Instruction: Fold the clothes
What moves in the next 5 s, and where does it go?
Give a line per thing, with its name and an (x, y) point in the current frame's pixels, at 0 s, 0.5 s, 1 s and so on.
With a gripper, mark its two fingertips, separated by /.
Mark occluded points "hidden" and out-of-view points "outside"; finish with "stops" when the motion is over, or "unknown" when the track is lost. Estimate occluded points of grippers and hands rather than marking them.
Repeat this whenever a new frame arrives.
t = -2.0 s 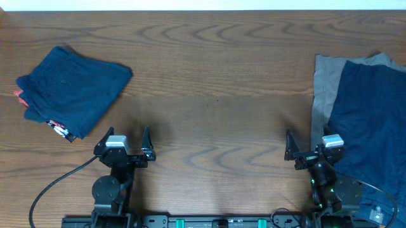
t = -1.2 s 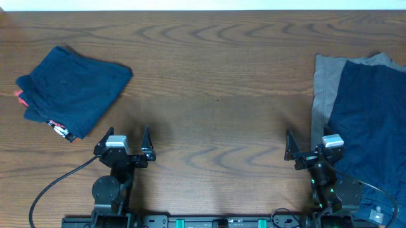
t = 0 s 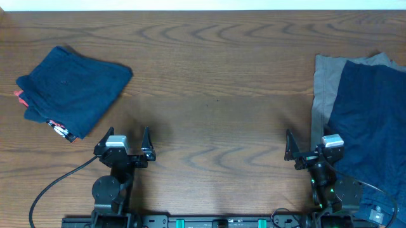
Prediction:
navy blue shorts: (369, 139) (369, 139) (369, 139) (369, 139) (369, 139) (369, 139) (369, 139) (369, 139) (366, 137) (335, 133) (293, 113)
grey shorts: (363, 128) (363, 128) (363, 128) (363, 128) (363, 128) (363, 128) (363, 128) (363, 128) (362, 126) (354, 118) (345, 117)
robot's left gripper: (115, 130)/(149, 131) (115, 130)/(149, 131) (115, 130)/(149, 131) (115, 130)/(149, 131) (120, 140)/(152, 139) (119, 131)/(153, 129) (124, 136)/(156, 132) (124, 136)/(156, 132) (124, 136)/(156, 132) (125, 133)/(157, 129) (129, 126)/(160, 123)
robot's right gripper: (288, 130)/(322, 124) (288, 130)/(322, 124) (288, 130)/(322, 124) (288, 130)/(322, 124) (296, 134)/(329, 134) (316, 119)/(350, 126) (327, 120)/(351, 130) (339, 125)/(341, 126) (352, 96)/(352, 96) (272, 88)/(272, 88) (212, 85)/(236, 77)

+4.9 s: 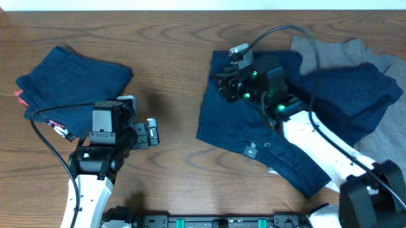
navy blue shorts: (293, 113) (292, 113) (291, 114) (273, 107) (208, 85) (203, 85) (203, 85) (191, 110) (189, 117) stops
grey shorts: (345, 117) (345, 117) (345, 117) (341, 117) (325, 117) (325, 117) (325, 117) (325, 117) (325, 117) (340, 122) (351, 126)
robot's left gripper: (128, 126)/(159, 123) (149, 133)/(176, 127) (192, 135)/(215, 128) (208, 130)/(208, 129) (127, 60)/(144, 50) (163, 141)/(186, 126) (184, 153)/(185, 153) (131, 159)/(132, 158) (123, 158)/(124, 158) stops
robot's right gripper: (211, 78)/(227, 72) (281, 99)/(312, 103) (313, 114)/(345, 126) (313, 115)/(345, 126) (313, 115)/(345, 127) (299, 112)/(330, 120) (297, 115)/(326, 122) (276, 117)/(301, 120) (267, 103)/(270, 104) (313, 119)/(314, 119) (342, 95)/(350, 99)

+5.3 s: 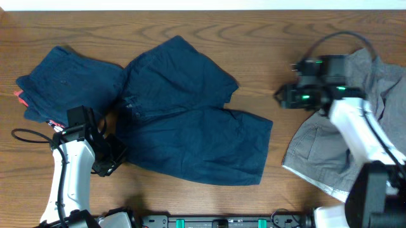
navy blue shorts: (190, 119) (190, 119) (192, 117) (197, 109) (198, 111) (198, 111) (198, 111) (198, 111) (198, 111) (199, 108) (204, 110)
robot's left gripper: (123, 158)/(123, 157) (123, 158)/(123, 157) (124, 157)/(124, 156) (123, 156)/(124, 156) (122, 155)/(123, 155) (122, 154)/(122, 153) (121, 154)/(122, 153) (121, 154)/(122, 153) (122, 154)/(122, 154) (127, 156)/(128, 156) (152, 171)/(152, 171)
robot's right gripper: (274, 95)/(289, 95) (226, 95)/(243, 89) (237, 78)/(237, 78) (273, 64)/(284, 61) (277, 111)/(291, 110) (250, 134)/(263, 139) (236, 183)/(248, 190) (236, 183)/(251, 199) (242, 178)/(248, 186) (253, 174)/(253, 174) (299, 145)/(299, 145)

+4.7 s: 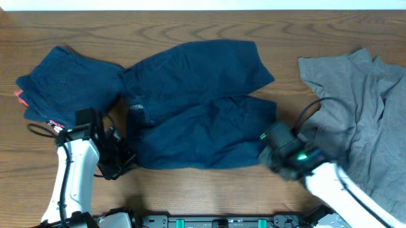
navy blue shorts: (199, 106) (207, 112) (209, 109) (208, 110) (204, 109) (206, 110) (213, 114) (219, 117) (207, 123) (191, 128) (197, 128)
robot's left gripper: (137, 164)/(138, 163) (159, 176)/(159, 176) (149, 139)/(150, 139) (141, 127)/(141, 126) (128, 117)/(141, 102) (119, 134)/(138, 114) (135, 129)/(144, 121) (150, 128)/(151, 127) (145, 117)/(146, 117) (145, 106)/(145, 106) (148, 109)/(148, 109)
robot's right gripper: (269, 158)/(269, 158) (312, 141)/(312, 141) (313, 85)/(313, 85) (270, 59)/(270, 59) (252, 61)/(262, 61) (261, 87)/(270, 86) (272, 105)/(274, 105) (285, 104)/(288, 105) (224, 113)/(224, 113) (176, 151)/(177, 150) (241, 119)/(243, 119)

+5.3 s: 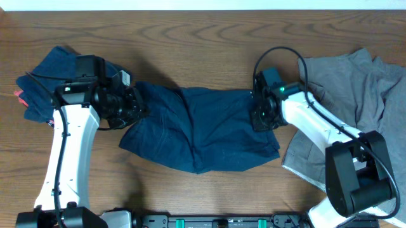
navy blue shorts: (200, 128) (225, 129) (228, 134) (227, 136) (228, 142) (232, 143) (240, 132) (239, 132) (238, 132) (236, 132) (138, 81)
robot's left gripper: (150, 109)/(150, 109) (211, 104)/(211, 104) (225, 105)/(239, 102) (190, 71)/(204, 68) (187, 101)/(200, 100) (178, 141)/(191, 139) (187, 115)/(212, 111) (199, 107)/(221, 113) (219, 121)/(233, 124) (222, 124)/(223, 124) (116, 55)/(117, 54)
robot's right gripper: (258, 126)/(260, 125) (255, 134)/(257, 134) (259, 148)/(259, 148) (270, 109)/(272, 109) (233, 146)/(236, 145) (249, 140)/(253, 141) (264, 106)/(272, 107) (270, 127)/(279, 128) (269, 142)/(278, 143) (269, 141)/(277, 142) (280, 122)/(291, 123)

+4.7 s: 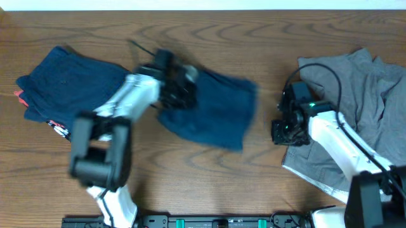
navy blue shorts: (212, 109) (89, 62) (76, 92) (74, 92) stops
robot's left gripper: (194, 100)/(195, 100) (68, 64)/(69, 63) (15, 108)/(35, 82) (102, 70)/(128, 60) (147, 113)/(177, 111) (125, 132)/(160, 132) (121, 154)/(156, 152) stops
robot's right gripper: (275, 139)/(283, 140) (281, 123)/(291, 124) (281, 125)/(292, 126) (267, 111)/(289, 113) (289, 119)/(318, 128) (306, 120)/(341, 126) (305, 147)/(339, 154) (304, 155)/(338, 161) (296, 129)/(330, 127) (290, 129)/(325, 124) (290, 129)/(325, 124)

